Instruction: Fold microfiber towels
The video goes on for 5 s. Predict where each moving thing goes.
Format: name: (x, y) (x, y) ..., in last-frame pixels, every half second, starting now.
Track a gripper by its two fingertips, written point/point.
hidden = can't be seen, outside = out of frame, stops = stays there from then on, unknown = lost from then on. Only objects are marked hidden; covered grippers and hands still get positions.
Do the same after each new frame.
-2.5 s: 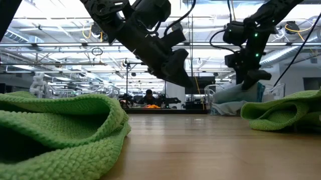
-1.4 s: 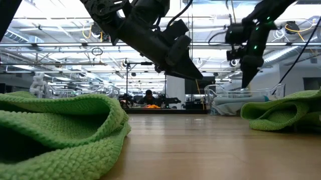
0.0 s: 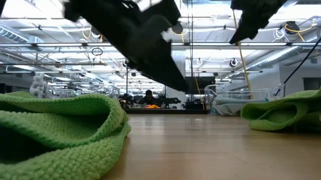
green microfiber towel: (53, 132) (53, 132) (53, 132) (53, 132) (66, 126) (88, 115) (110, 104) stops
robot's left gripper: (182, 88)/(187, 88) (153, 56)/(151, 46) (59, 58)/(24, 32) (26, 89)/outside (42, 108)/(40, 108) (113, 43)/(113, 43) (137, 50)/(137, 50) (138, 51)/(138, 51) (138, 50)/(138, 50) (142, 47)/(142, 47) (142, 47)/(142, 47)
robot's right gripper: (231, 42)/(231, 42) (230, 27)/(230, 27) (237, 36)/(237, 36) (236, 38)/(236, 38) (227, 31)/(227, 31) (192, 19)/(191, 21) (149, 8)/(153, 22) (161, 67)/(162, 73) (200, 103)/(193, 108) (195, 122)/(192, 126) (183, 120)/(183, 121)

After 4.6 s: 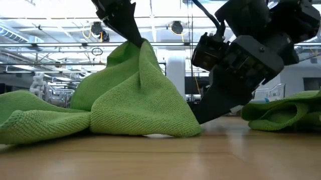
green microfiber towel: (111, 103) (111, 102) (120, 98) (151, 77) (169, 56) (163, 59) (157, 72) (150, 85) (148, 93) (149, 99) (149, 105)
robot's left gripper: (142, 47)/(142, 47) (142, 46)/(142, 46) (143, 45)/(143, 46) (145, 8)/(145, 8) (145, 1)/(145, 1) (132, 15)/(132, 15) (111, 20)/(111, 19) (104, 26)/(104, 25) (114, 69)/(114, 69) (119, 81)/(119, 81) (119, 86)/(119, 86)
robot's right gripper: (192, 123)/(190, 127) (183, 109)/(183, 109) (194, 53)/(194, 53) (194, 1)/(194, 1) outside (205, 7)/(205, 7) (232, 29)/(232, 29) (251, 57)/(251, 57) (215, 82)/(215, 82) (206, 84)/(206, 84) (201, 93)/(201, 93)

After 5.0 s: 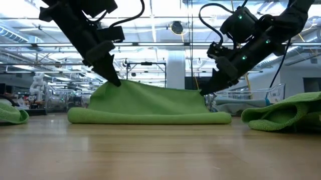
green microfiber towel: (149, 105) (149, 111) (149, 116) (149, 116) (150, 116) (151, 116) (151, 116) (151, 117) (151, 117) (153, 118) (157, 118)
robot's left gripper: (119, 86)/(119, 86) (120, 89)/(121, 89) (119, 88)/(121, 88) (113, 109)/(113, 109) (110, 108)/(110, 109) (102, 115)/(102, 115) (109, 103)/(109, 103) (124, 97)/(124, 97) (108, 125)/(108, 125) (111, 122)/(111, 123) (114, 102)/(114, 103)
robot's right gripper: (201, 93)/(201, 93) (199, 92)/(201, 92) (197, 89)/(199, 91) (193, 79)/(193, 83) (181, 104)/(181, 104) (187, 121)/(187, 121) (187, 120)/(187, 120) (196, 100)/(196, 100) (202, 107)/(202, 107) (206, 130)/(206, 130) (206, 97)/(206, 97)

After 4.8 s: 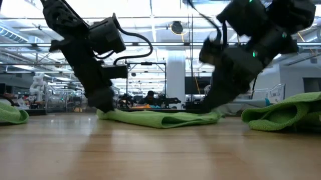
green microfiber towel: (158, 118) (156, 118) (164, 118) (171, 117) (175, 117) (172, 118) stops
robot's left gripper: (114, 118)/(114, 119) (128, 79)/(128, 78) (133, 124)/(135, 124) (133, 125)/(135, 126) (136, 97)/(136, 97) (123, 90)/(117, 90) (131, 115)/(117, 127) (129, 128)/(123, 131) (129, 128)/(128, 128) stops
robot's right gripper: (198, 112)/(198, 112) (218, 97)/(218, 97) (203, 102)/(203, 102) (219, 125)/(219, 125) (216, 107)/(216, 107) (222, 90)/(222, 90) (228, 98)/(228, 98) (231, 102)/(231, 102) (232, 105)/(218, 102) (226, 130)/(213, 122) (230, 143)/(222, 137)

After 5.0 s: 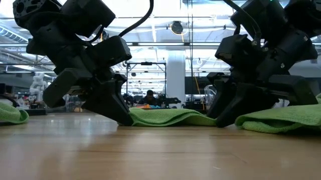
green microfiber towel: (171, 118) (174, 107) (171, 81) (170, 65) (167, 72) (164, 88) (162, 102) (161, 116) (160, 118) (160, 118) (157, 118)
robot's left gripper: (128, 128)/(128, 128) (130, 118)/(130, 118) (134, 30)/(133, 29) (123, 20)/(123, 20) (114, 2)/(113, 2) (115, 39)/(115, 39) (127, 78)/(127, 78) (131, 87)/(132, 89) (142, 73)/(145, 73) (135, 124)/(136, 125) (130, 118)/(130, 120)
robot's right gripper: (230, 143)/(222, 137) (224, 125)/(223, 125) (225, 58)/(225, 58) (214, 19)/(214, 20) (206, 19)/(206, 19) (214, 36)/(214, 36) (211, 79)/(210, 79) (208, 79)/(206, 83) (196, 62)/(195, 71) (172, 80)/(171, 85) (174, 107)/(174, 107)

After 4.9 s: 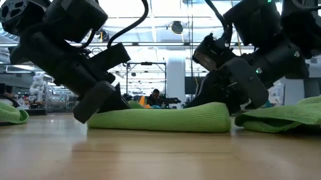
green microfiber towel: (160, 118) (147, 118) (147, 118) (147, 118) (145, 117) (142, 117) (142, 117) (147, 110) (154, 100) (158, 94) (147, 91)
robot's left gripper: (131, 127)/(131, 128) (139, 72)/(139, 72) (146, 100)/(147, 105) (136, 102)/(137, 104) (121, 124)/(121, 125) (121, 125)/(121, 126) (123, 124)/(123, 125) (138, 70)/(138, 74) (147, 83)/(154, 91) (151, 102)/(152, 104) (149, 103)/(149, 103)
robot's right gripper: (176, 121)/(176, 120) (181, 64)/(180, 65) (218, 92)/(211, 91) (219, 98)/(197, 86) (210, 126)/(188, 103) (200, 143)/(177, 118) (187, 135)/(182, 130) (173, 95)/(172, 95) (165, 79)/(165, 79) (168, 78)/(168, 78) (168, 77)/(167, 77)

